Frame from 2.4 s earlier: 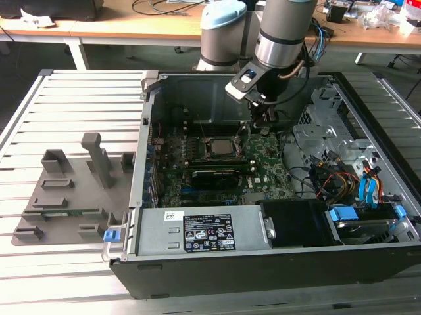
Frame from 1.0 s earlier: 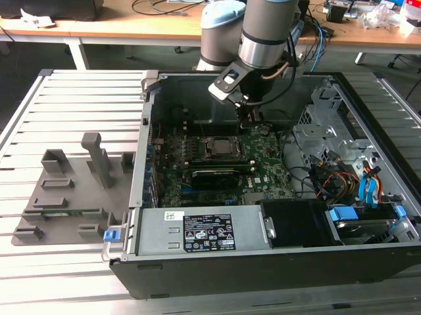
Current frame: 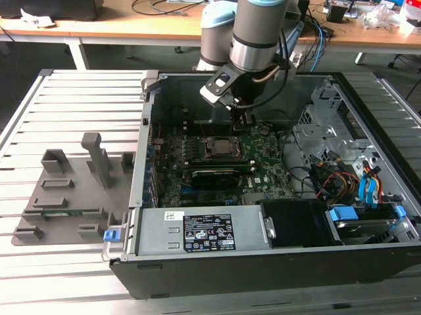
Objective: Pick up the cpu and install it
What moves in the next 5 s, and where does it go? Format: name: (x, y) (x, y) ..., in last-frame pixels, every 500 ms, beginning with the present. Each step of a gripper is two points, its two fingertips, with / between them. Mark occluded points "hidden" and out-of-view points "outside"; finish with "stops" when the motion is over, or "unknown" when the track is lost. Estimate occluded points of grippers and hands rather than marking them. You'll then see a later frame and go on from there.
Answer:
gripper: (235, 135)/(235, 135) (231, 138)/(231, 138) (222, 139)/(222, 139) (219, 140)/(218, 140) (215, 144)/(215, 144) (214, 147)/(214, 147) (218, 148)/(218, 147) (223, 144)/(223, 144) (224, 137)/(224, 136) (224, 134)/(224, 134) (225, 129)/(225, 129)

